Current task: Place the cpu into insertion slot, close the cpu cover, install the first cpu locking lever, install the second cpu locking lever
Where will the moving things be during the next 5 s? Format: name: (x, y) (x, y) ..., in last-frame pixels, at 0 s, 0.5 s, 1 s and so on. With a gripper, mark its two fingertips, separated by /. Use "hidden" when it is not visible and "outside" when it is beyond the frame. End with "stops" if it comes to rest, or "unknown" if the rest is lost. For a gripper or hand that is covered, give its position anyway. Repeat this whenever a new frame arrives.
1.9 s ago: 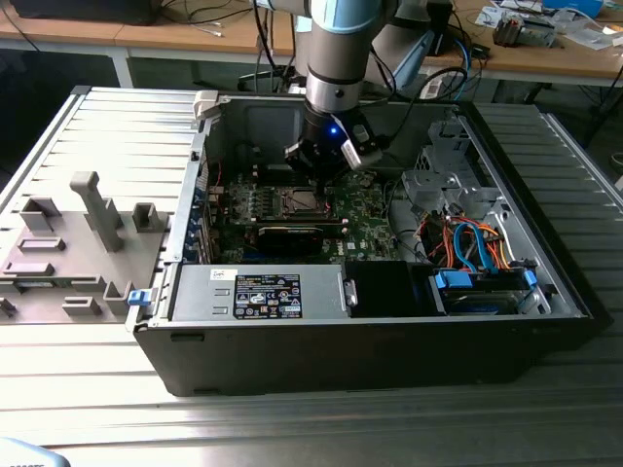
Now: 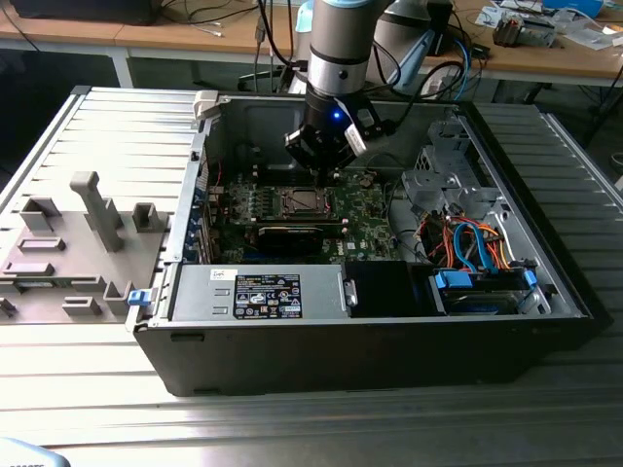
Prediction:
gripper: (321, 186)/(321, 186) (321, 187)/(321, 187) (321, 188)/(321, 188) (321, 186)/(321, 186) (323, 201)/(323, 201) (320, 209)/(320, 209) (310, 211)/(309, 211) (295, 216)/(294, 216) (290, 220)/(290, 220) (286, 220)/(286, 220) (281, 220)/(281, 220)

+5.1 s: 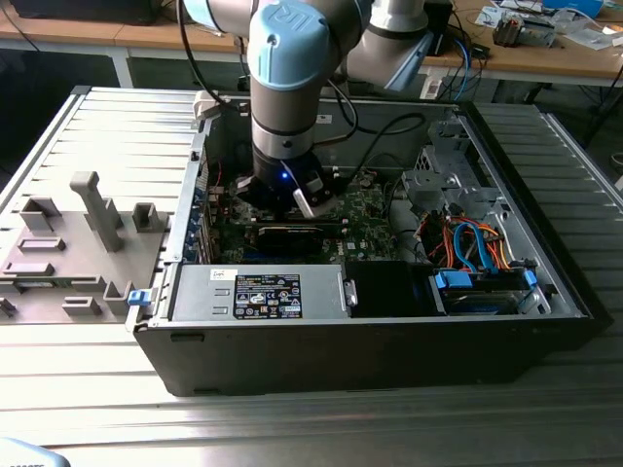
metal CPU locking lever: (282, 207) (282, 207) (282, 207) (282, 207) (282, 207) (282, 207) (284, 207) (287, 206) (292, 206) (297, 207) (298, 207)
gripper: (280, 220)/(280, 220) (280, 219)/(279, 219) (279, 216)/(279, 216) (279, 215)/(279, 215) (279, 215)/(279, 216) (279, 217)/(279, 217) (279, 213)/(279, 213) (289, 212)/(289, 212) (299, 212)/(299, 212) (307, 210)/(307, 210) (307, 208)/(307, 208)

